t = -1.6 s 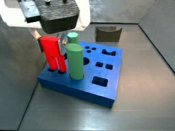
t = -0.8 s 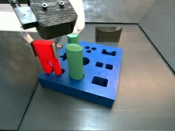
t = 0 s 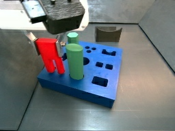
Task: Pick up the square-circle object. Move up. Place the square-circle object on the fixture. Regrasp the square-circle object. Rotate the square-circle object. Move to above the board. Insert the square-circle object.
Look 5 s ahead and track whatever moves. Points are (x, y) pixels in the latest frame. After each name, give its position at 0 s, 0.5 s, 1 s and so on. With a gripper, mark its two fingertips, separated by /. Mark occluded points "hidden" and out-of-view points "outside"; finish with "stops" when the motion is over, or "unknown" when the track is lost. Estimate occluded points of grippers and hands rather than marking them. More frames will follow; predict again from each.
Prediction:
green oval peg: (75, 62) (76, 61) (76, 61) (75, 61) (75, 61) (72, 60) (71, 60) stops
gripper: (58, 55)/(45, 54) (60, 54)/(47, 53) (60, 54)/(47, 53) (58, 54)/(46, 53) (58, 55)/(45, 54) (57, 53)/(44, 52) (55, 53)/(43, 52) (57, 53)/(45, 51) (57, 53)/(45, 51) (56, 52)/(45, 51) (58, 53)/(46, 51)

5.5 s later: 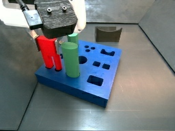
red square-circle peg: (50, 52) (50, 52) (49, 53) (49, 53) (51, 51) (56, 49) (59, 48) (59, 48) (58, 50) (59, 50) (62, 49)
blue board with holes: (80, 70) (80, 70) (80, 70) (79, 70) (80, 67) (84, 64) (85, 63) (86, 63) (86, 64) (86, 64) (88, 63)
green oval peg: (71, 60) (71, 60) (71, 60) (71, 60) (73, 58) (77, 53) (79, 52) (80, 53) (80, 54) (81, 54) (83, 53)
green hexagonal peg: (73, 45) (73, 45) (73, 45) (73, 45) (74, 43) (77, 40) (78, 39) (78, 40) (77, 41) (78, 40) (80, 40)
gripper: (57, 52)/(45, 51) (57, 53)/(46, 51) (56, 53)/(45, 52) (56, 54)/(44, 52) (57, 53)/(46, 51) (63, 50)/(52, 49) (66, 50)/(56, 48) (65, 50)/(55, 48) (65, 52)/(54, 49) (66, 51)/(55, 49) (69, 51)/(58, 49)

